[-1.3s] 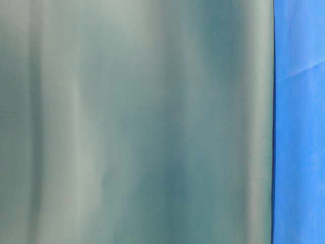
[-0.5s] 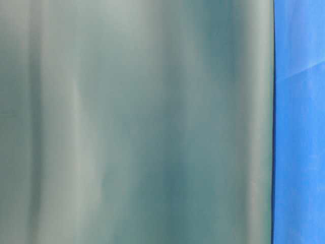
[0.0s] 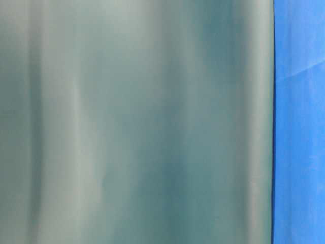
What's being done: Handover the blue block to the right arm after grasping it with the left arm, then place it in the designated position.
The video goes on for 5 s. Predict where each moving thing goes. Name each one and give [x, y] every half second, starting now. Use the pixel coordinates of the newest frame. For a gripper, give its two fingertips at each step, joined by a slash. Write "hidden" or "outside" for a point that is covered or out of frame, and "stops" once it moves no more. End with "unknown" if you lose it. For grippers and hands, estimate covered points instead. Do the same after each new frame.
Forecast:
robot's left gripper: outside outside [102, 154]/[82, 159] [121, 107]/[107, 99] [160, 112]/[156, 106] [178, 115]/[178, 109] [177, 115]/[178, 109] [180, 114]/[182, 109] [235, 111]/[251, 104] [309, 110]/outside outside

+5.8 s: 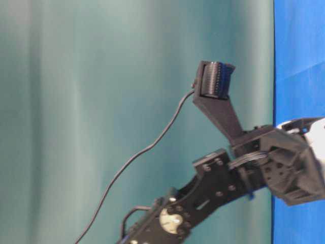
blue block: hidden [258, 123] [198, 121] [184, 120] [181, 120] [179, 120] [171, 120] [136, 126] [97, 147] [91, 157] [89, 159]
robot's left gripper: outside [245, 113]/[256, 111] [190, 111]/[192, 110] [184, 112]/[186, 110] [183, 112]/[185, 110] [183, 111]/[185, 110] [181, 111]/[183, 109] [139, 113]/[134, 112] [94, 142]/[83, 145] [88, 147]/[76, 150] [88, 147]/[76, 150]

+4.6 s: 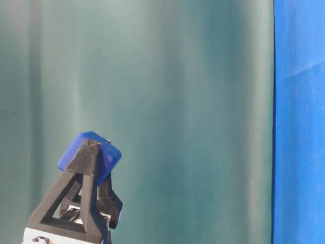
robot's right gripper: outside outside outside outside outside outside outside outside/[25, 2] [84, 84]/[15, 90] [87, 155]/[16, 158] [83, 160]/[39, 164]

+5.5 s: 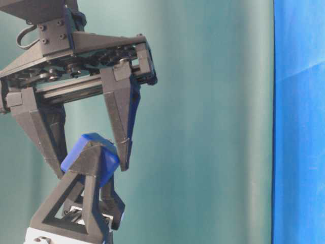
blue block: [90, 161] [93, 161] [95, 160] [94, 100] [90, 60] [85, 41] [87, 33] [93, 27] [95, 27] [98, 25] [101, 24]
robot's left gripper: [90, 147]/[77, 151] [90, 147]/[75, 151] [94, 146]/[68, 153] stops
robot's right gripper: [86, 161]/[46, 165] [87, 161]/[47, 165] [88, 160]/[48, 165] [92, 99]/[53, 107] [84, 48]/[45, 58] [68, 40]/[46, 52] [61, 30]/[72, 43] [55, 28]/[71, 41] [58, 28]/[74, 41] [58, 28]/[74, 41] [66, 27]/[82, 39]

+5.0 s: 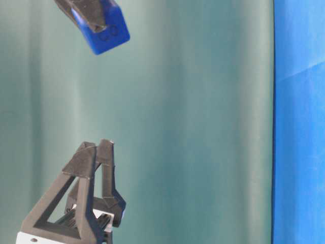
blue block: [101, 24] [135, 10] [163, 2] [163, 2] [163, 2] [163, 2] [174, 8] [256, 57] hidden hidden hidden
robot's right gripper: [66, 27]/[81, 39] [121, 10]/[132, 21] [134, 3]/[143, 14] [133, 3]/[142, 14] [134, 3]/[143, 14] [133, 3]/[142, 14] [144, 21]/[152, 30] [225, 86]/[225, 88] [286, 132]/[281, 128] [321, 163]/[312, 155] [321, 167]/[312, 158]

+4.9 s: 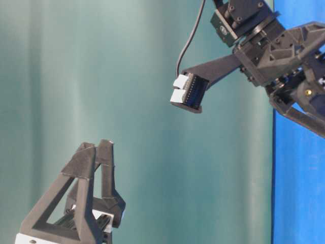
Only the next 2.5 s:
robot's right gripper: [322, 166]/[313, 158] [321, 171]/[309, 154] [304, 168]/[297, 153] [176, 132]/[191, 125] [78, 68]/[107, 74] [57, 39]/[90, 51]

